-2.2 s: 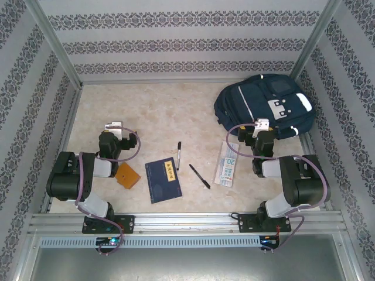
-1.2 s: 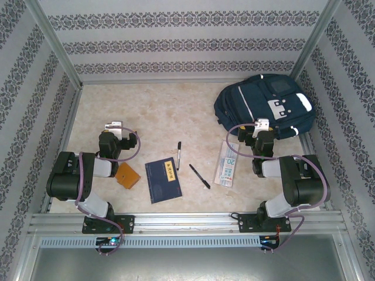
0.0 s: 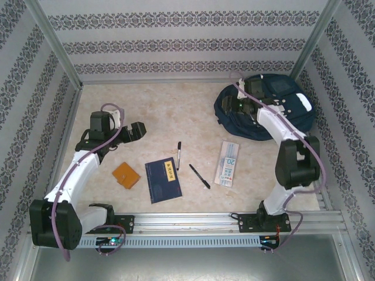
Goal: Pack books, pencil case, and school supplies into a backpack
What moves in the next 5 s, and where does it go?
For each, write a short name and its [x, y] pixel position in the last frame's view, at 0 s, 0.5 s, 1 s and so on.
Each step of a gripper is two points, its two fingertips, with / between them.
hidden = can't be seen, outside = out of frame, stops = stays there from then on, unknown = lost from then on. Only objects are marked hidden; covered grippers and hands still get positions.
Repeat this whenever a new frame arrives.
navy blue backpack: [265, 107] [263, 107] [245, 110] [221, 113] [215, 111] [209, 109] [195, 110] [193, 110] [192, 110] [191, 108] [190, 106]
white marker with black cap: [179, 156] [179, 156] [179, 156] [179, 156] [178, 156] [178, 156] [177, 163] stops
left gripper: [142, 123]/[145, 132] [141, 136]/[144, 145] [143, 137]/[145, 145] [153, 132]/[155, 138] [171, 125]/[172, 132] [189, 119]/[189, 125] [188, 126]/[187, 134] [203, 130]/[197, 138] [208, 131]/[202, 138] [203, 121]/[197, 126] [197, 111]/[193, 114]
right gripper: [224, 100]/[223, 109] [217, 94]/[217, 101] [201, 107]/[204, 113] [189, 123]/[193, 127] [206, 118]/[209, 122] [224, 112]/[224, 117] [215, 102]/[214, 109] [227, 98]/[224, 106] [240, 113]/[236, 121] [233, 114]/[230, 122] [226, 116]/[224, 124]

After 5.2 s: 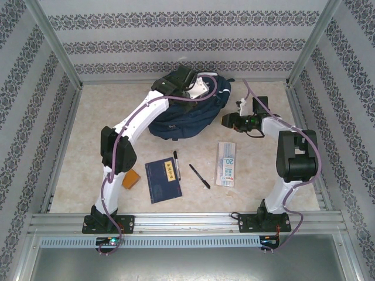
navy blue backpack: [189, 105] [191, 107] [193, 109] [193, 109] [193, 110] stops
left gripper: [195, 107]/[192, 109] [188, 111]/[186, 116] [182, 116]/[180, 123] [176, 124]/[176, 131] [174, 130]/[174, 137] [174, 135]/[175, 141] stops
right gripper: [223, 117]/[221, 124] [206, 126]/[207, 135] [190, 136]/[192, 146] [183, 137]/[187, 147] [184, 139]/[188, 148] [189, 143]/[194, 152] [188, 144]/[193, 152] [184, 145]/[189, 152] [182, 146]/[187, 153] [180, 145]/[184, 151] [178, 139]/[180, 147]

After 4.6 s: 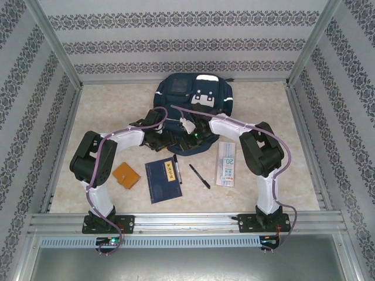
left gripper: [176, 138]/[176, 143] [175, 137]/[175, 142] [167, 132]/[168, 136] [173, 135]/[170, 143] [177, 142]/[172, 149] [175, 143]/[171, 148] [173, 140]/[171, 146] [176, 137]/[174, 141] [177, 134]/[175, 139] [175, 134]/[172, 140] [172, 135]/[169, 142]
right gripper: [180, 145]/[183, 151] [178, 138]/[179, 146] [169, 132]/[172, 144] [179, 131]/[180, 142] [183, 140]/[188, 147] [178, 140]/[182, 147] [183, 138]/[185, 145] [184, 135]/[187, 142] [186, 135]/[188, 142] [187, 138]/[189, 144] [186, 138]/[189, 144]

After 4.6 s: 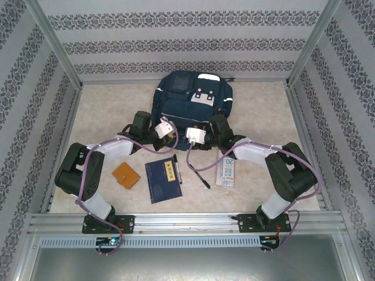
navy blue backpack: [192, 110] [192, 110] [192, 110] [192, 111] [192, 111] [192, 112] [194, 114] [195, 114] [195, 115] [195, 117] [195, 119]
left gripper: [175, 135]/[172, 140] [172, 136]/[168, 142] [170, 137]/[166, 144] [173, 140]/[169, 147] [171, 137]/[169, 141] [163, 133]/[161, 136] [162, 135]/[160, 138] [163, 132]/[161, 135] [164, 130]/[162, 133] [165, 128]/[163, 131] [166, 126]/[163, 130]
right gripper: [187, 139]/[190, 145] [186, 138]/[188, 144] [185, 137]/[187, 143] [185, 136]/[187, 142] [185, 136]/[187, 142] [187, 137]/[189, 142] [189, 138]/[192, 143] [185, 138]/[187, 143] [183, 136]/[185, 142] [192, 131]/[195, 140] [200, 125]/[204, 138]

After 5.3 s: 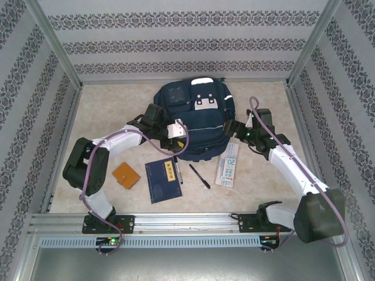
navy blue backpack: [195, 119] [195, 119] [198, 114] [198, 115] [198, 116] [196, 116] [194, 116] [190, 117] [186, 117] stops
left gripper: [185, 144]/[181, 149] [193, 139]/[190, 143] [197, 124]/[195, 127] [197, 119]/[195, 122] [197, 114]/[195, 117] [193, 117]/[191, 120] [189, 120]/[187, 122] [186, 121]/[183, 124] [187, 130]/[183, 134] [192, 140]/[188, 144] [191, 134]/[189, 138]
right gripper: [226, 122]/[223, 132] [226, 131]/[222, 142] [219, 138]/[217, 148] [213, 136]/[213, 146] [207, 134]/[209, 145] [212, 135]/[213, 145] [217, 136]/[217, 145] [216, 135]/[215, 143] [211, 134]/[209, 141] [207, 133]/[205, 139] [210, 132]/[208, 138]

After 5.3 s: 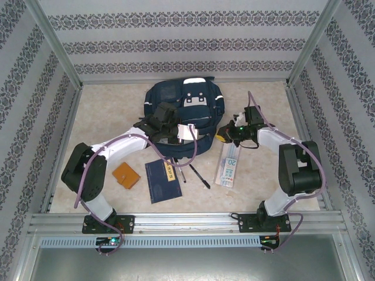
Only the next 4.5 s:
left gripper: [189, 133]/[187, 138] [189, 132]/[187, 136] [189, 130]/[187, 134] [189, 129]/[187, 133] [188, 129]/[186, 133] [187, 127]/[185, 131] [188, 124]/[186, 129] [190, 123]/[189, 127] [190, 122]/[188, 128] [178, 127]/[174, 139]
right gripper: [217, 132]/[215, 137] [213, 132]/[213, 137] [209, 132]/[210, 137] [206, 131]/[208, 138] [213, 128]/[215, 133] [216, 120]/[217, 124] [216, 123]/[216, 129] [216, 128]/[215, 137] [210, 137]/[209, 148] [180, 163]/[184, 173]

